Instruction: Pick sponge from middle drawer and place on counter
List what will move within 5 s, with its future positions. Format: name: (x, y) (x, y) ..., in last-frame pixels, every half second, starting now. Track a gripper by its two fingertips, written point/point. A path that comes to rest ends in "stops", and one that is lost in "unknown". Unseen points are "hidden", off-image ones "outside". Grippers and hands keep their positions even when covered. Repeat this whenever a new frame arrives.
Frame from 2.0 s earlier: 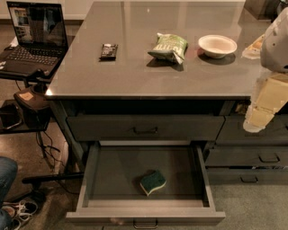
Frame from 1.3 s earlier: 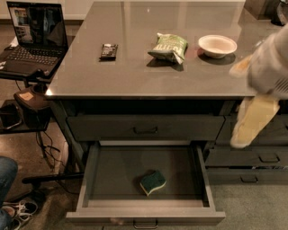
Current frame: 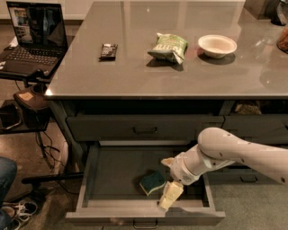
robot gripper: (161, 209)/(162, 161) (161, 206)/(164, 158) (158, 195)/(170, 150) (156, 191)/(171, 147) (155, 187)/(172, 144) (154, 183)/(173, 143) (151, 183)/(170, 145) (149, 186)/(168, 151) (148, 190)/(167, 155) (147, 197)/(165, 163) (147, 193)/(162, 165)

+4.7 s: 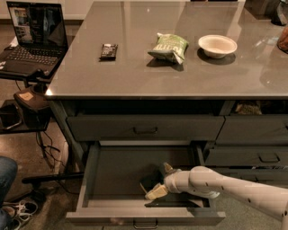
green and yellow sponge: (153, 182) (152, 181) (151, 181) (152, 182) (156, 184) (171, 176) (184, 158) (195, 135) (203, 113) (200, 82) (197, 50)
robot gripper: (147, 197)/(165, 163) (148, 190)/(160, 166) (148, 188)/(158, 169) (151, 184)/(158, 171) (160, 177)/(161, 172) (173, 169)/(176, 164) (189, 150)/(192, 145) (201, 126)/(205, 120) (210, 101)/(215, 94) (207, 67)/(212, 60) (205, 33)/(209, 25)

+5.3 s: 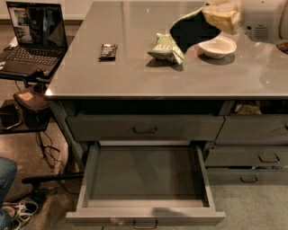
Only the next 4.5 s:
green and yellow sponge: (195, 30) (180, 29) (164, 29) (152, 34) (145, 46) (138, 61) (137, 63) (133, 68) stops
robot gripper: (203, 10)/(207, 2) (186, 11)/(190, 4) (170, 12)/(173, 5) (155, 16)/(159, 9) (148, 31)/(152, 24) (141, 47)/(144, 41) (140, 49)/(143, 44) (137, 55)/(140, 50) (137, 56)/(140, 51) (132, 63)/(143, 48)

